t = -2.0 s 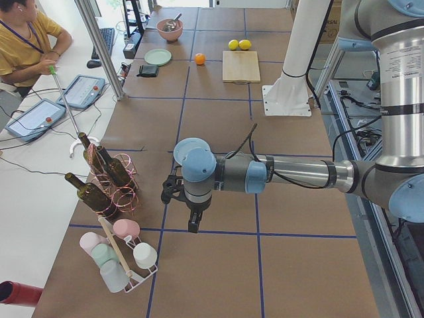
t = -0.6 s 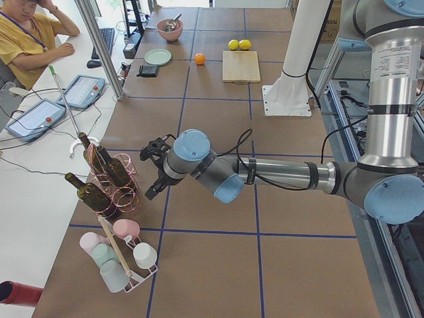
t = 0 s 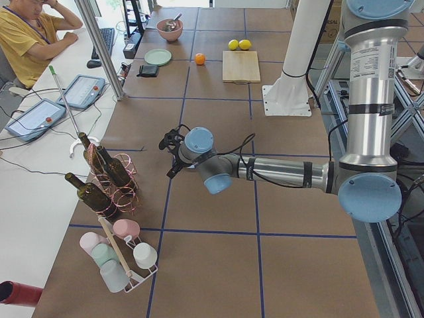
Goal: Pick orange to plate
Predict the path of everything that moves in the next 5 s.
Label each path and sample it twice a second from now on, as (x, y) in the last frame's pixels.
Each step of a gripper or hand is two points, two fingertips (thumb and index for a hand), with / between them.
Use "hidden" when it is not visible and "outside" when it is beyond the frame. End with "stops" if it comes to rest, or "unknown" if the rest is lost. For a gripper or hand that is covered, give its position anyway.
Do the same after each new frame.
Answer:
light blue plate: (191, 152) (191, 152) (191, 150) (191, 142) (190, 135) (191, 123) (194, 103) (197, 97) stops
left gripper: (170, 177)/(173, 172) (183, 172)/(184, 168) (192, 167)/(192, 162) (190, 160)/(191, 155) (188, 152)/(189, 148) (189, 139)/(190, 135) (194, 116)/(195, 113) (197, 110)/(198, 105) (194, 115)/(195, 109) (177, 138)/(179, 132) (160, 160)/(163, 155)
human hand on the left: (72, 33)/(78, 37) (67, 35)/(72, 37) (63, 36)/(68, 38) (63, 35)/(68, 37) (63, 34)/(68, 37) (59, 36)/(66, 40) (51, 43)/(59, 48) (48, 45)/(56, 50) (48, 43)/(56, 48) (50, 38)/(57, 42) (52, 32)/(57, 36)
human hand on the right: (46, 4)/(40, 1) (52, 5)/(46, 1) (56, 7)/(50, 4) (51, 13)/(45, 10) (46, 20)/(40, 16) (42, 28)/(36, 26) (40, 40)/(35, 43) (39, 44)/(34, 49) (40, 45)/(35, 51) (43, 51)/(40, 58) (46, 58)/(45, 65)

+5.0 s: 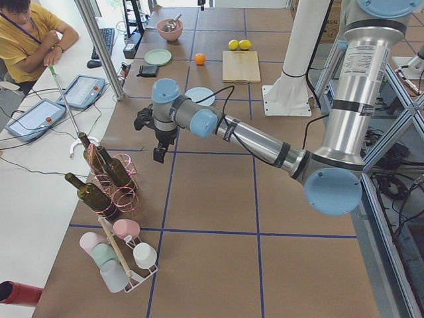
orange fruit: (199, 59) (199, 59) (199, 59) (199, 59) (199, 59) (199, 59) (197, 62) (193, 71) (192, 80) (194, 88) (196, 95)
left gripper: (158, 162)/(161, 157) (168, 188)/(170, 183) (177, 215)/(179, 208) (185, 238)/(187, 231) stops
right gripper: (202, 11)/(202, 8) (201, 26)/(201, 23) (201, 41)/(201, 38) (200, 55)/(200, 52) (203, 61)/(202, 57) (202, 63)/(201, 58) (200, 67)/(200, 62) (196, 77)/(196, 71) (194, 86)/(195, 80) (196, 94)/(198, 88) (196, 98)/(198, 92)
human hand on the left: (52, 32)/(57, 36) (54, 36)/(60, 40) (57, 40)/(62, 44) (59, 43)/(64, 48) stops

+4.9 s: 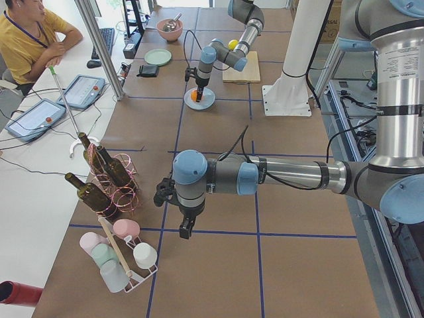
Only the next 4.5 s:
right gripper: (198, 101)/(199, 95) (190, 83)/(191, 78) (184, 69)/(184, 65) outside outside outside outside outside outside outside
human hand on the left: (60, 43)/(66, 48) (60, 43)/(66, 48) (60, 43)/(66, 48) (60, 43)/(66, 48) (60, 43)/(66, 48) (55, 50)/(60, 55) (50, 58)/(54, 62) stops

